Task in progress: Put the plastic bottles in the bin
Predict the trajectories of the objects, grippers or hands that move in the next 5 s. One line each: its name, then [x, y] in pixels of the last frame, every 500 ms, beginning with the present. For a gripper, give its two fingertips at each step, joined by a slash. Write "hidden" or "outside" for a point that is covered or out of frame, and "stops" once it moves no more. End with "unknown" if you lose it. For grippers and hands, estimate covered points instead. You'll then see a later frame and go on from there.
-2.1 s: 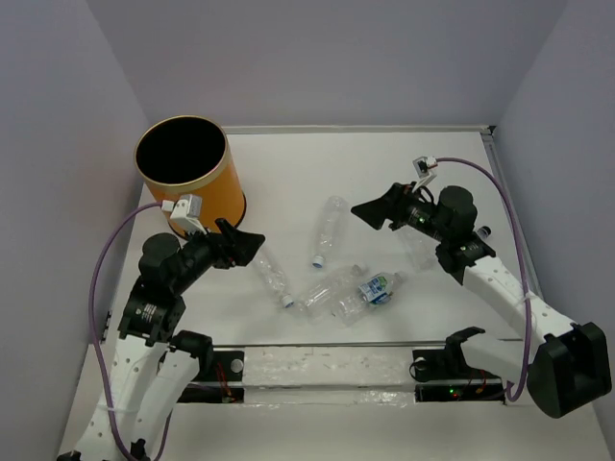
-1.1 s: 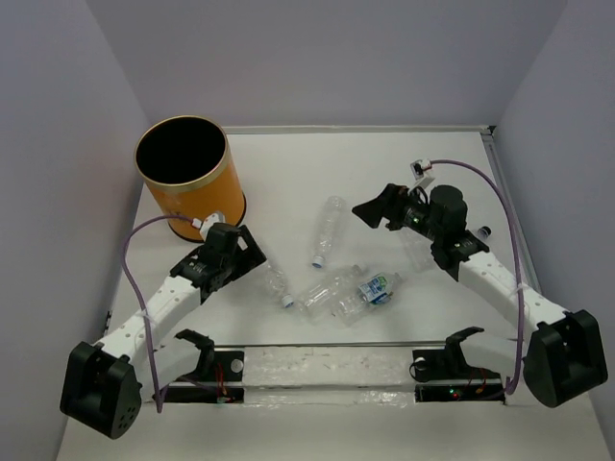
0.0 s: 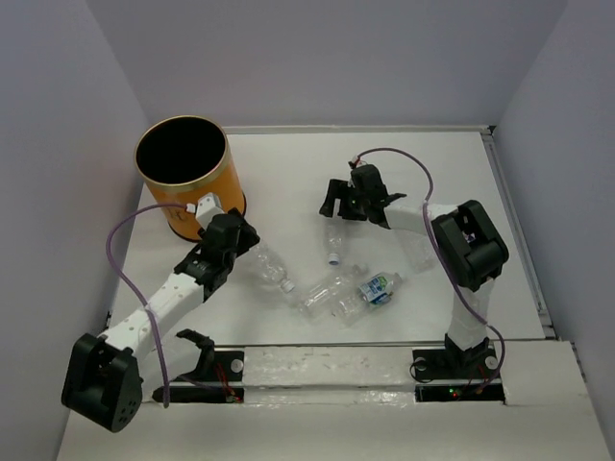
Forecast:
clear plastic bottle: [268, 264] [225, 156] [190, 146] hidden hidden [195, 173] [195, 173] [195, 173] hidden hidden hidden
clear plastic bottle: [333, 230] [335, 215] [333, 190] [302, 163] [266, 132] [232, 112] [209, 111] [205, 141] [197, 175] stops
robot's left gripper: [234, 239]/[252, 228] [174, 131]/[198, 115] [133, 124]/[153, 108] [95, 121]/[115, 101] [110, 131]/[137, 107] [129, 142]/[160, 117] [164, 219]/[192, 199] [184, 227]/[213, 214] [225, 235]/[251, 232] [289, 259]/[317, 267] [314, 266]/[343, 281]
robot's right gripper: [320, 212]/[342, 214] [324, 196]/[340, 199] [324, 165]/[338, 166] [278, 148]/[293, 145] [250, 120]/[265, 117] [218, 86]/[230, 82] [200, 85]/[213, 82] [194, 119]/[217, 111] [238, 138]/[261, 129] [357, 222]/[384, 224] [382, 254]/[412, 262]

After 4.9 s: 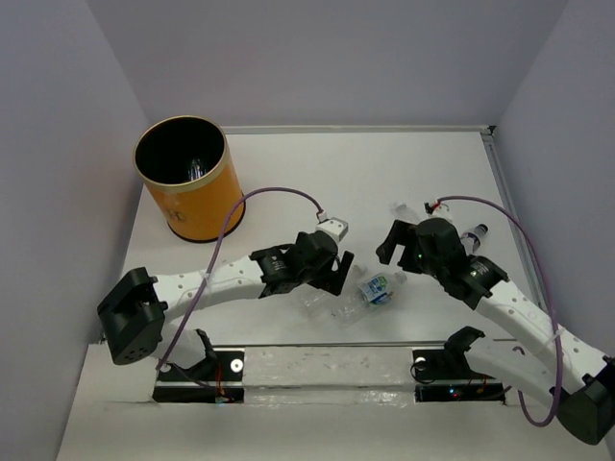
clear plastic bottle: [330, 289] [330, 289] [328, 288] [325, 282] [295, 228] [224, 143] [184, 128] [194, 154] [195, 155] hidden [200, 151]
bottle with blue-green label: [367, 296] [367, 296] [367, 294] [371, 290] [371, 281] [366, 271] [348, 255] [287, 188] [221, 130] [195, 140] [196, 166]
robot's left gripper: [313, 266]/[342, 280] [323, 265]/[349, 282] [325, 268]/[351, 285] [320, 268]/[340, 280] [301, 222]/[326, 228] [188, 120]/[215, 105] [153, 123]/[181, 108] [150, 138]/[184, 121] [176, 234]/[205, 219] [188, 240]/[216, 226] [198, 234]/[226, 223]
robot's right gripper: [378, 249]/[409, 256] [377, 279]/[406, 288] [367, 284]/[395, 294] [359, 281]/[386, 290] [361, 277]/[376, 282] [358, 263]/[371, 266] [342, 257]/[355, 257] [272, 183]/[286, 179] [196, 115]/[211, 108] [179, 141]/[196, 129] [189, 134]/[214, 111]

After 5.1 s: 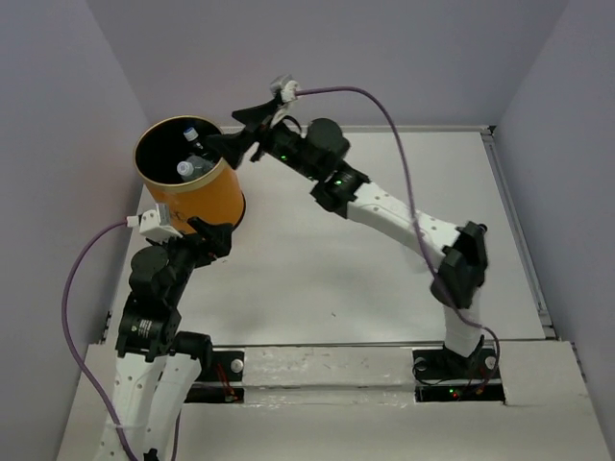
clear bottle with blue cap: [414, 237] [414, 237] [414, 237] [416, 231] [322, 175] [222, 121] [228, 146] [253, 175] [265, 187] [266, 186] [269, 192]
robot's left gripper: [202, 232]/[230, 223] [226, 231]/[254, 230] [236, 234]/[264, 237] [235, 234]/[263, 238] [216, 219]/[246, 220] [154, 221]/[186, 209] [163, 180]/[198, 170] [214, 139]/[247, 132] [235, 148]/[256, 143] [236, 150]/[253, 146] [240, 149]/[251, 147]
robot's right gripper: [208, 134]/[233, 112] [392, 184]/[425, 189] [399, 218]/[429, 221] [393, 213]/[408, 213] [284, 142]/[298, 138] [209, 92]/[217, 89] [205, 113]/[213, 106] [244, 156]/[250, 145] [246, 166]/[252, 155] [247, 165]/[254, 154] [250, 170]/[260, 155]

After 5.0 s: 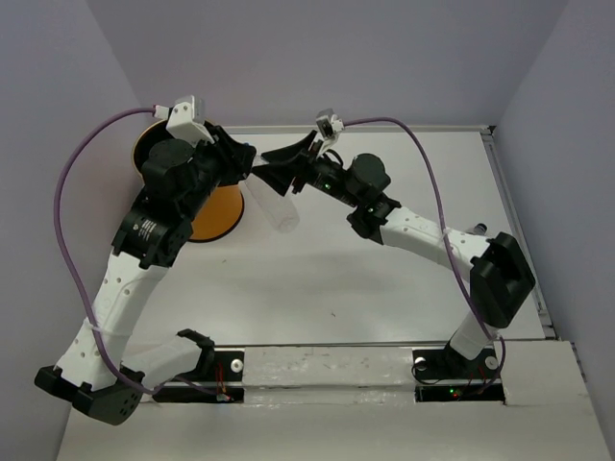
clear bottle with blue cap: [269, 192] [221, 138] [165, 110] [188, 156] hidden hidden hidden hidden hidden hidden hidden
small bottle with black cap: [468, 243] [468, 243] [468, 243] [468, 243] hidden [466, 242] [455, 234] [418, 219] [345, 214] [328, 216] [307, 172]
robot's left gripper: [240, 149]/[251, 147] [182, 99]/[193, 93] [97, 84]/[107, 72] [132, 150]/[142, 142] [133, 153]/[165, 129] [158, 156]/[192, 142] [181, 169]/[215, 163] [246, 171]/[274, 176] [307, 201]/[330, 201] [325, 201]/[332, 200] [288, 150]/[301, 148]
robot's right gripper: [250, 170]/[260, 155] [283, 203]/[297, 180] [327, 191]/[354, 178] [392, 178]/[423, 187] [459, 205]/[485, 226] [457, 223]/[482, 243] [452, 232]/[469, 245] [403, 213]/[417, 219] [343, 225]/[349, 218] [335, 235]/[340, 227] [340, 243]/[348, 225]

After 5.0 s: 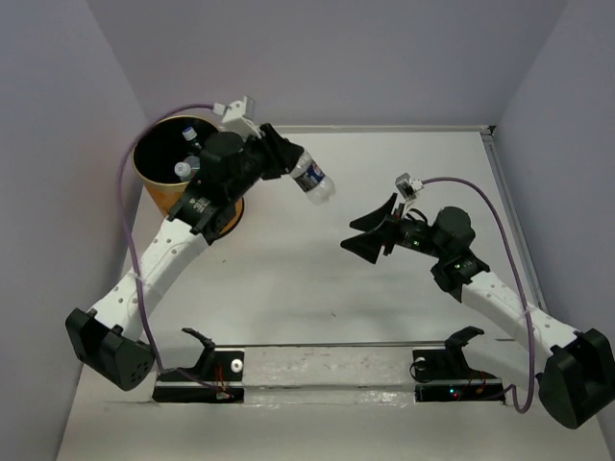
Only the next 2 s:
small bottle with black cap: [308, 173] [162, 101] [181, 141] hidden hidden
robot's left gripper: [288, 150]/[300, 148] [124, 94]/[137, 81] [133, 149]/[145, 139] [133, 147]/[166, 123] [187, 166]/[220, 167]
robot's right gripper: [340, 243]/[348, 225] [346, 248]/[355, 230] [346, 245]/[358, 228] [348, 242]/[362, 227] [406, 204]/[426, 182]

